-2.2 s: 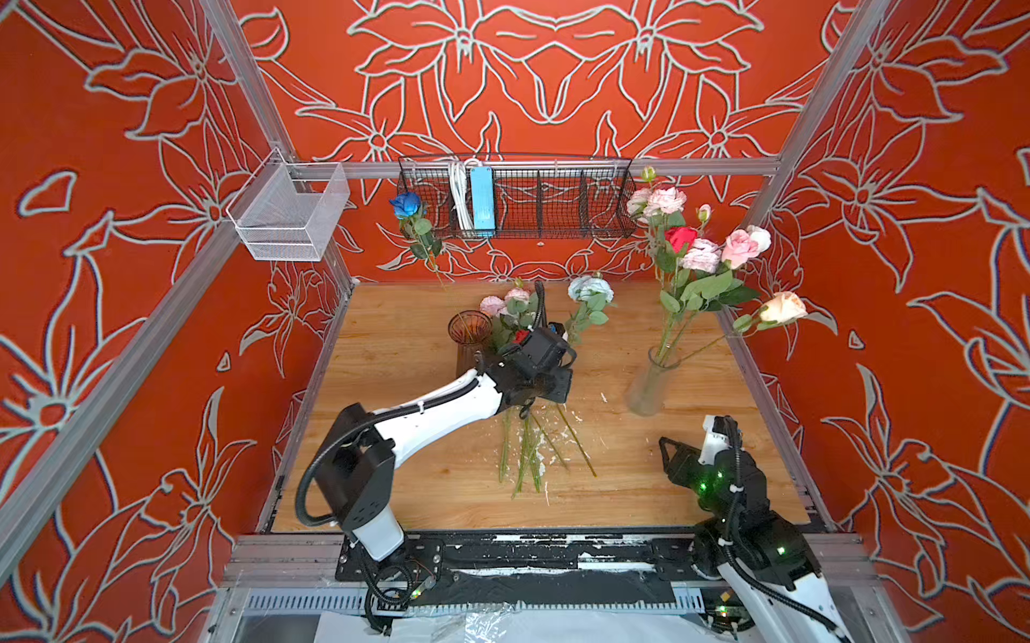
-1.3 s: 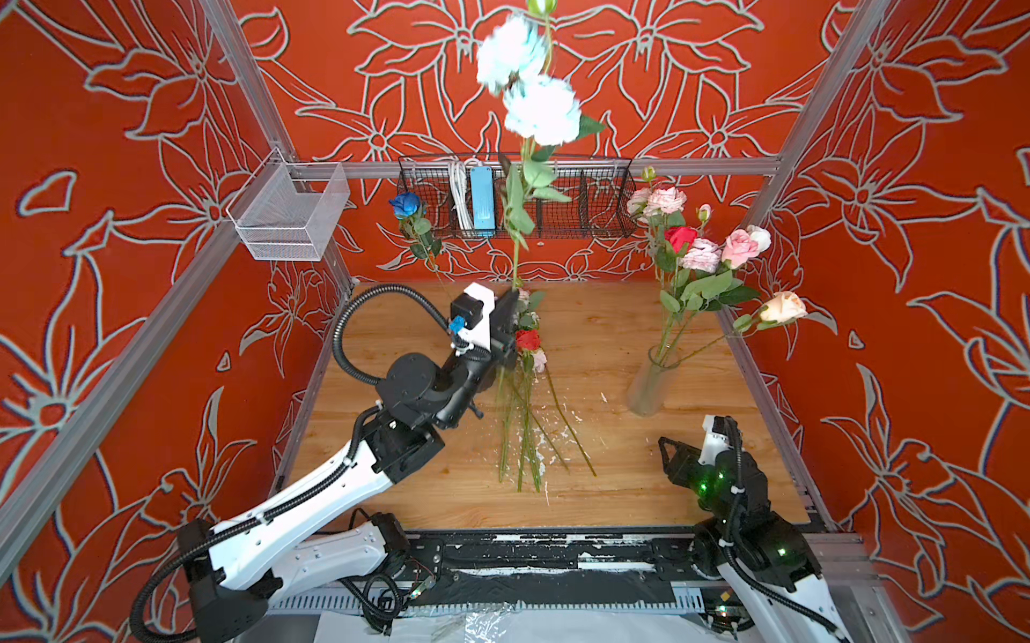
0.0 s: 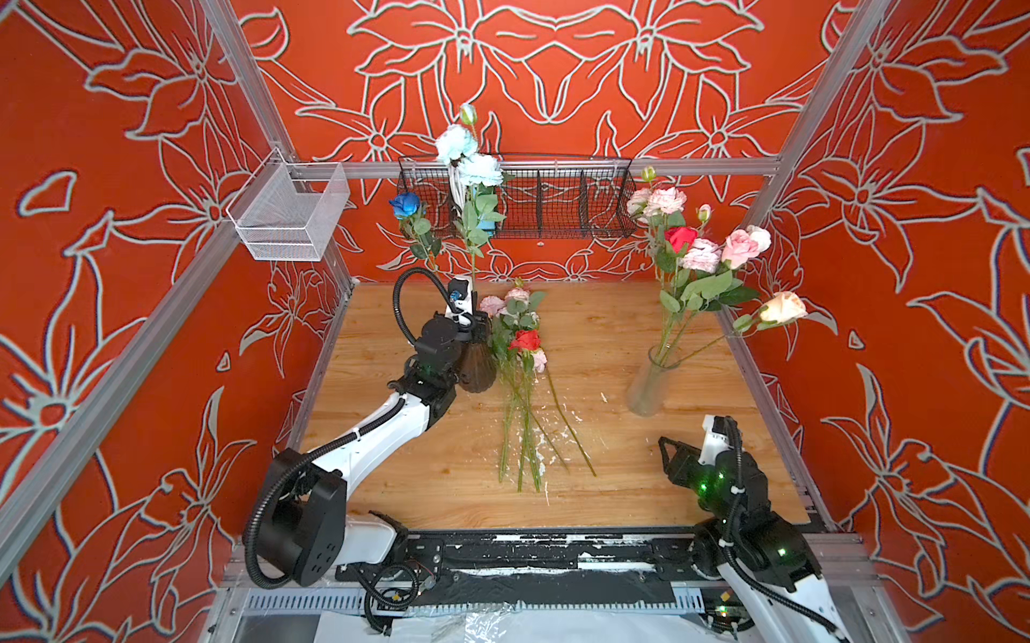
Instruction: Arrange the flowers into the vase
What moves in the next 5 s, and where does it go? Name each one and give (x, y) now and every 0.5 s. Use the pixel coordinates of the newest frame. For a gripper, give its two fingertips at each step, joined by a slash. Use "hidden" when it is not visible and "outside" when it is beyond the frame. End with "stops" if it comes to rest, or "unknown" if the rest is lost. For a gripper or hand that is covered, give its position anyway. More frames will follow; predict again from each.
clear glass vase: (652, 381) (652, 381) (652, 381) (652, 381) (652, 381) (652, 381) (652, 381) (651, 379) (644, 373) (632, 366) (620, 359)
pink, red and cream bouquet: (702, 270) (702, 270) (702, 270) (702, 270) (702, 270) (702, 270) (702, 270) (700, 267) (694, 263) (687, 260) (680, 258)
left gripper: (472, 313)/(480, 315) (470, 318)/(478, 319) (449, 305)/(467, 306) (423, 309)/(442, 308) (396, 330)/(417, 322) (397, 331)/(419, 323) (397, 331)/(420, 323) (395, 330)/(418, 321) stops
right gripper: (660, 439)/(665, 437) (660, 439)/(665, 437) (662, 439)/(666, 438) (670, 433)/(675, 432) (682, 407)/(687, 405) (662, 420)/(667, 418) (653, 424)/(658, 420) (651, 418)/(656, 414) (647, 409)/(652, 404) (639, 395)/(644, 390) (632, 381)/(637, 376)

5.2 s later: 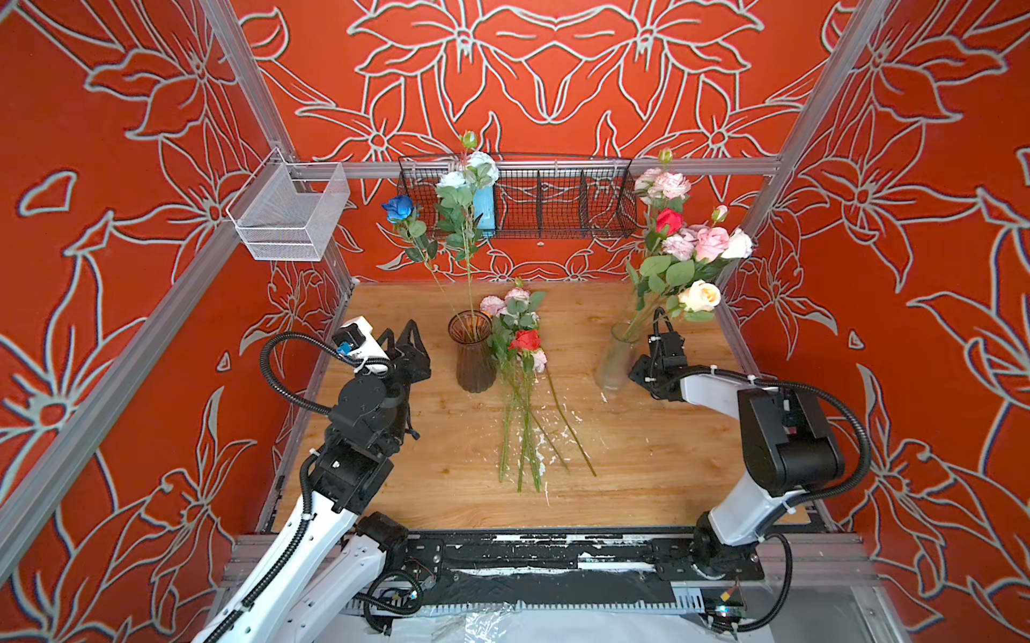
clear glass vase: (616, 357) (611, 353) (610, 352) (610, 351) (611, 343) (613, 335) stops
right gripper: (629, 376)/(634, 371) (627, 379)/(632, 374) (618, 385)/(623, 381) (601, 386)/(606, 381) (603, 379)/(607, 374) (605, 372)/(610, 367) (543, 383)/(553, 375) (503, 392)/(516, 383) (502, 394)/(516, 385) (514, 385)/(526, 378) (522, 379)/(532, 373)

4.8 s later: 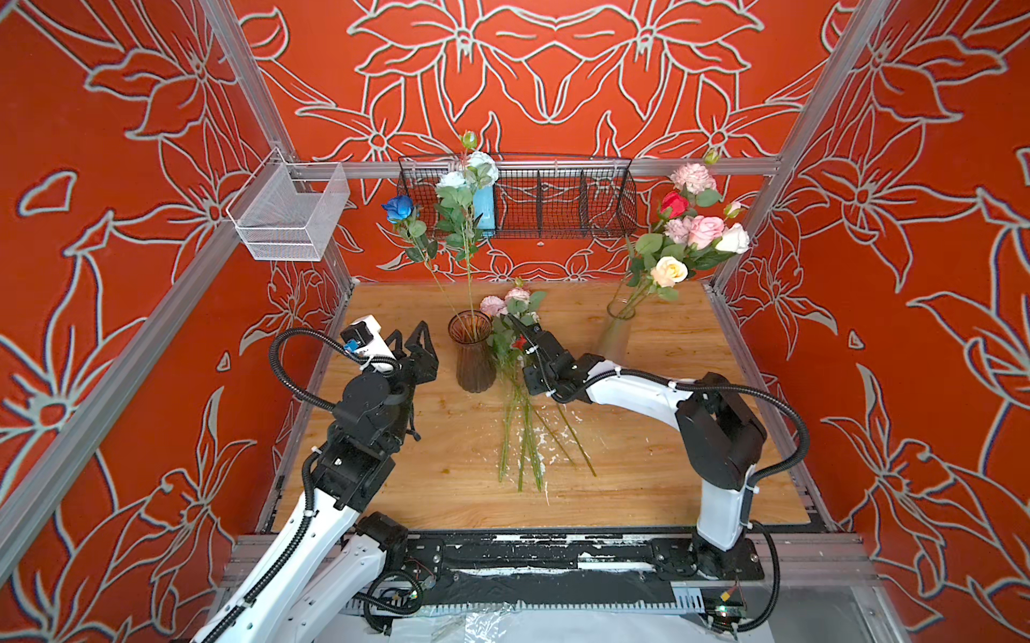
crimson rose: (523, 376) (523, 376) (524, 376) (527, 374) (533, 363) (542, 341) (554, 317) (554, 268) (520, 193) (463, 213) (449, 270)
right gripper: (523, 379)/(533, 373) (520, 379)/(530, 373) (515, 383)/(526, 376) (519, 384)/(527, 378) (532, 378)/(537, 374) (550, 365)/(555, 362) (558, 352)/(563, 349) (552, 312)/(557, 309) (510, 248)/(515, 244) (467, 254)/(472, 250) (465, 296)/(486, 285)

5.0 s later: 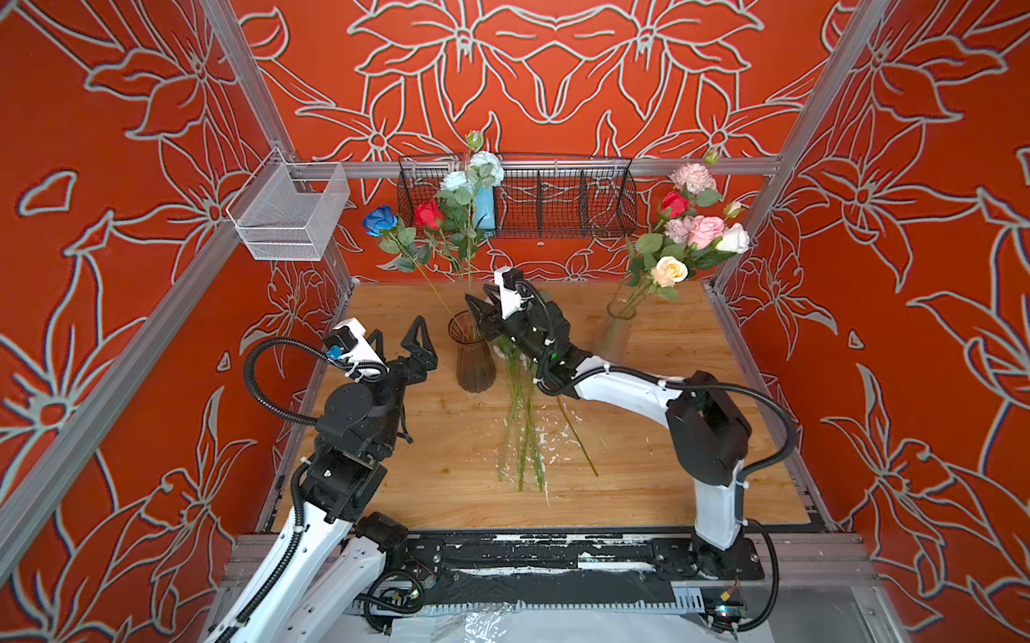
leafy peach-pink peony spray: (521, 357) (521, 357) (521, 357) (528, 353) (535, 329) (535, 282) (509, 165) (471, 160) (480, 229) stops
left gripper: (378, 331)/(420, 317) (402, 328)/(443, 318) (446, 336)/(478, 331) (443, 335)/(475, 328) (431, 333)/(465, 326) (416, 331)/(452, 324) (397, 331)/(433, 319) (388, 333)/(425, 320) (388, 333)/(425, 320) (409, 332)/(444, 323) (445, 330)/(476, 329)
right gripper: (465, 296)/(486, 285) (525, 307)/(542, 301) (521, 383)/(538, 376) (532, 385)/(540, 382) (538, 376)/(544, 373) (535, 350)/(540, 347) (497, 269)/(502, 265) (463, 261)/(470, 257) (473, 299)/(491, 291) (506, 316)/(528, 308) (545, 361)/(565, 356)

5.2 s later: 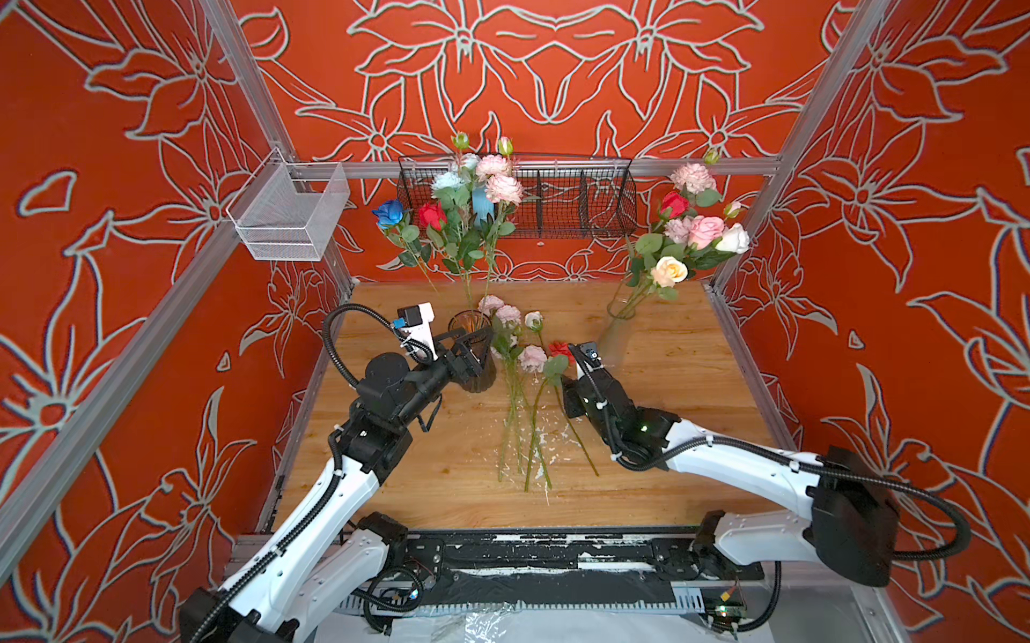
yellow rose: (512, 383) (512, 383) (512, 383) (512, 383) (520, 367) (546, 338) (555, 316) (556, 273) (504, 192) (451, 217) (436, 262)
left gripper: (459, 330)/(489, 331) (462, 332)/(491, 329) (459, 330)/(488, 323) (452, 331)/(481, 325) (452, 331)/(481, 325) (452, 331)/(481, 325) (439, 331)/(470, 323) (415, 333)/(448, 321) (373, 339)/(405, 319) (372, 339)/(404, 318) (381, 337)/(413, 318)
right gripper: (560, 379)/(579, 375) (551, 389)/(568, 382) (539, 386)/(555, 379) (520, 392)/(534, 386) (528, 387)/(534, 384) (555, 378)/(560, 375) (560, 364)/(565, 361) (552, 334)/(557, 331) (497, 266)/(502, 263) (461, 276)/(473, 271) (463, 324)/(484, 315)

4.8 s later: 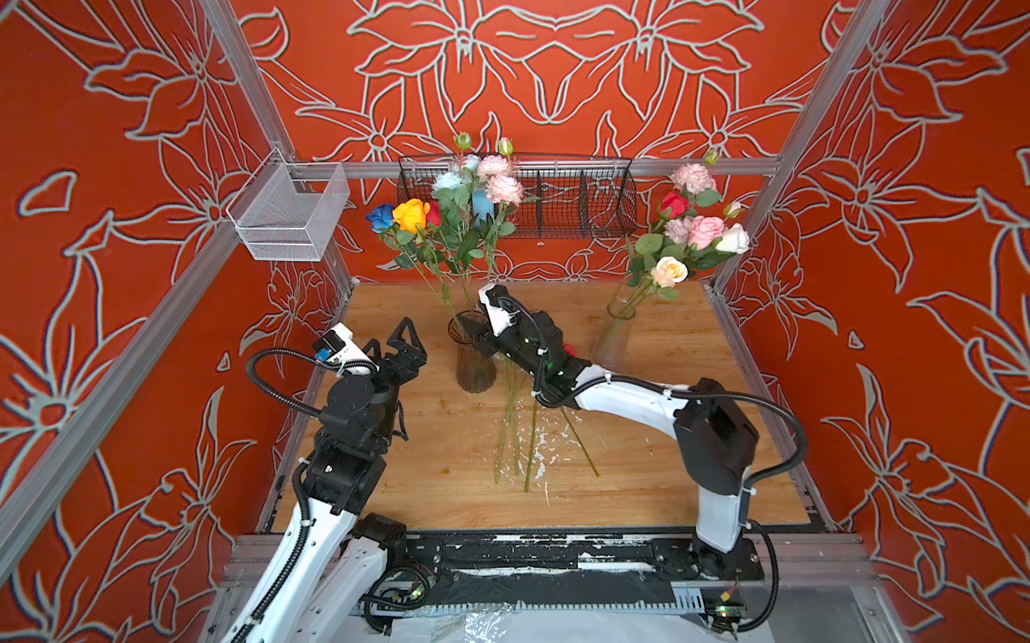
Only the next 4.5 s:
pale pink flower spray: (505, 357) (505, 357) (505, 357) (509, 355) (530, 344) (550, 333) (534, 278) (518, 224) (502, 169) (470, 182)
left gripper: (375, 339)/(407, 318) (391, 335)/(423, 317) (406, 330)/(438, 316) (420, 326)/(452, 315) (426, 327)/(458, 317) (433, 328)/(464, 318) (406, 333)/(437, 318) (379, 339)/(410, 318) (353, 344)/(383, 318) (356, 343)/(387, 318)
right gripper: (457, 315)/(480, 305) (472, 338)/(491, 330) (487, 361)/(503, 354) (503, 379)/(515, 373) (524, 378)/(533, 373) (546, 376)/(550, 373) (525, 335)/(530, 332) (505, 294)/(510, 290) (484, 252)/(489, 249) (464, 260)/(475, 255)

